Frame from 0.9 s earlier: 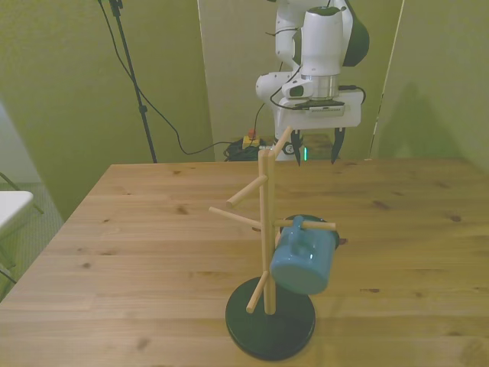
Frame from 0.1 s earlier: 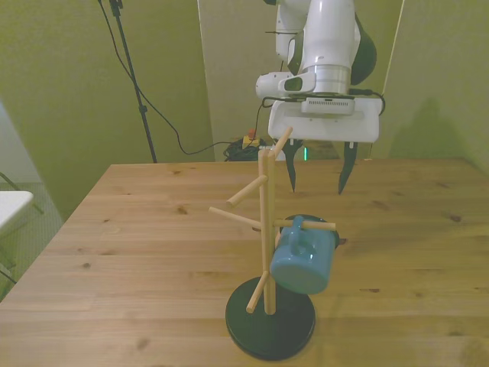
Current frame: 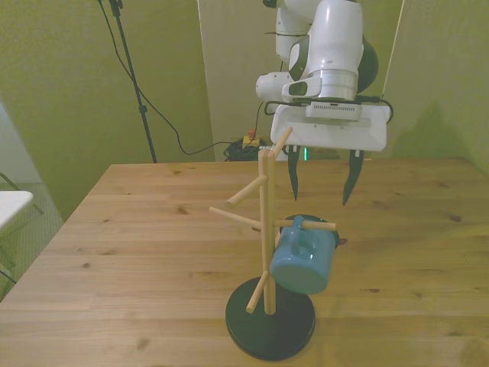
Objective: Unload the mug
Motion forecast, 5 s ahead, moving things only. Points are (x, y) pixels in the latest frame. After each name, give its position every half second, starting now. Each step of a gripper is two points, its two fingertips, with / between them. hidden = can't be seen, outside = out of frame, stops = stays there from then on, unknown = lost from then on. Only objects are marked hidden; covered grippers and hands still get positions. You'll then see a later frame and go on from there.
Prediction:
blue mug: (304, 255) (304, 255) (304, 255) (304, 255) (304, 255) (305, 256) (316, 240) (328, 222) (399, 235) (360, 201) (273, 167)
gripper: (298, 194)/(342, 198) (324, 216)/(376, 225) (317, 242)/(373, 256) (309, 260)/(366, 277) (308, 261)/(350, 274) (328, 258)/(348, 264) (338, 250)/(349, 253) (353, 228)/(353, 228) (427, 241)/(427, 241) (384, 200)/(384, 200) (290, 168)/(290, 168)

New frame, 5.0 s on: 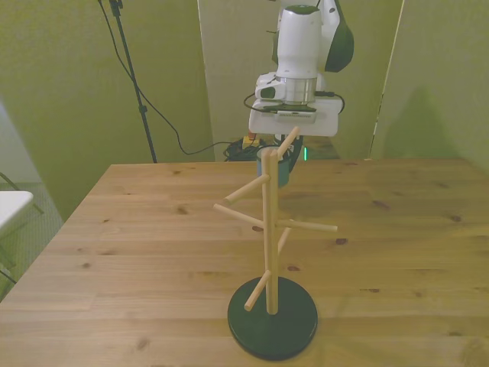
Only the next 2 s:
blue mug: (273, 167) (263, 191) (263, 196) stops
gripper: (290, 168)/(290, 168) (279, 192)/(279, 192) (279, 199)/(279, 199) (278, 200)/(278, 200) (269, 185)/(278, 186)

